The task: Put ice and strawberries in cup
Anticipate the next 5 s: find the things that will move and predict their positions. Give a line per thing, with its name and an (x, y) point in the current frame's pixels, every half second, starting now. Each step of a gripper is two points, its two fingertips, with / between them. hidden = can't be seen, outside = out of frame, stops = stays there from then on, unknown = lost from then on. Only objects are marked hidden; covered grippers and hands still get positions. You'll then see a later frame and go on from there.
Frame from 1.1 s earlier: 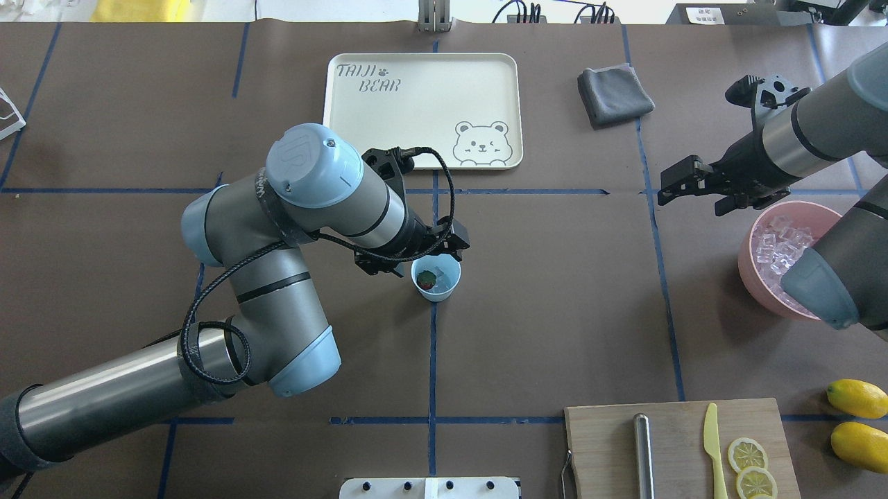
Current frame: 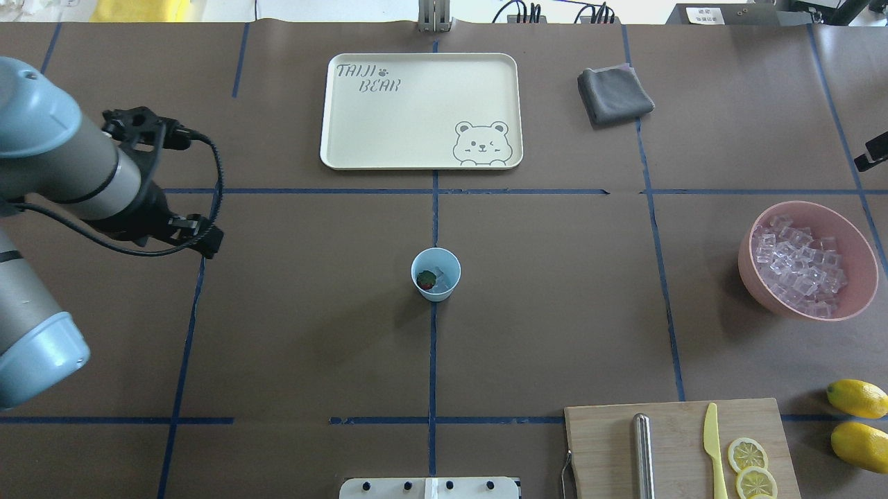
robot's left gripper: (195, 242)/(255, 249) outside/(36, 256) outside outside outside outside outside outside outside stops
robot's right gripper: (857, 168)/outside outside outside outside outside outside outside outside outside outside outside

